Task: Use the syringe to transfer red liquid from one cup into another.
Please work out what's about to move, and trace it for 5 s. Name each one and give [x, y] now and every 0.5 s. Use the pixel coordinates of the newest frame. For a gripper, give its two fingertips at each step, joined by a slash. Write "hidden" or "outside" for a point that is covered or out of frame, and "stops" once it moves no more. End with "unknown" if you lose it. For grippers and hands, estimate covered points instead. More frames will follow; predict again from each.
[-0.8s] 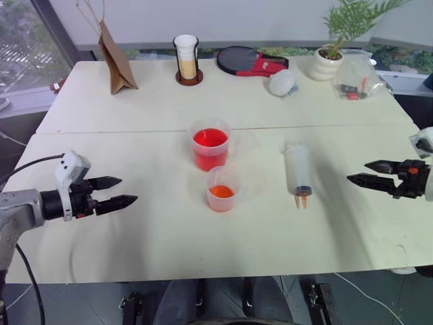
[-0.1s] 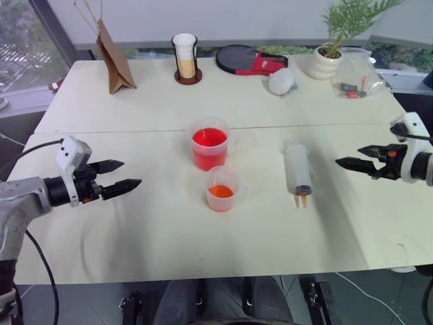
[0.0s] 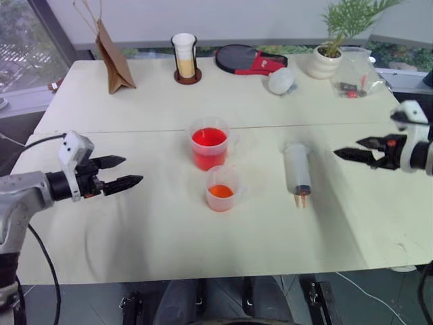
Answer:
large clear plastic syringe: [298, 170] [298, 170] [306, 169] [281, 62] [218, 70] [198, 97] [195, 108] [200, 108] [201, 99] [198, 94] [199, 84]
left gripper: [127, 159]/[143, 177] [168, 130]/[174, 160] [175, 136]/[183, 167] [152, 107]/[165, 134] [141, 83]/[154, 110] [171, 50]/[183, 84] [181, 47]/[191, 81] [199, 63]/[201, 74] [202, 55]/[202, 60] [169, 66]/[175, 81] [144, 88]/[152, 107]
right gripper: [355, 142]/[333, 152] [309, 144]/[301, 152] [301, 153]/[293, 162] [275, 50]/[267, 53] [214, 65]/[204, 68] [199, 89]/[185, 102] [197, 100]/[184, 113] [202, 100]/[188, 111] [202, 93]/[188, 104] [200, 89]/[186, 100] [201, 79]/[185, 90]

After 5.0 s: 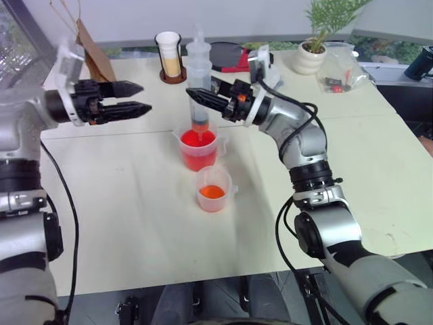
large clear plastic syringe: [199, 84] [228, 46] [227, 129] [222, 132] [217, 136] [223, 142] [225, 145] [229, 136] [250, 139] [280, 153] [304, 165]
left gripper: [144, 88]/[152, 107] [151, 92]/[162, 110] [176, 69]/[183, 94] [202, 69]/[206, 90] [229, 70]/[229, 87] [234, 89]/[229, 96] [235, 99]/[229, 105] [229, 87]/[228, 100] [221, 94]/[224, 112] [214, 122]/[218, 141] [208, 146]/[213, 165]
right gripper: [201, 79]/[185, 90] [237, 30]/[212, 41] [231, 122]/[211, 133] [226, 126]/[206, 137] [221, 131]/[202, 142] [226, 135]/[207, 146] [229, 136]/[210, 148] [233, 126]/[215, 138] [251, 126]/[236, 138] [278, 137]/[266, 147] [299, 148]/[290, 156]

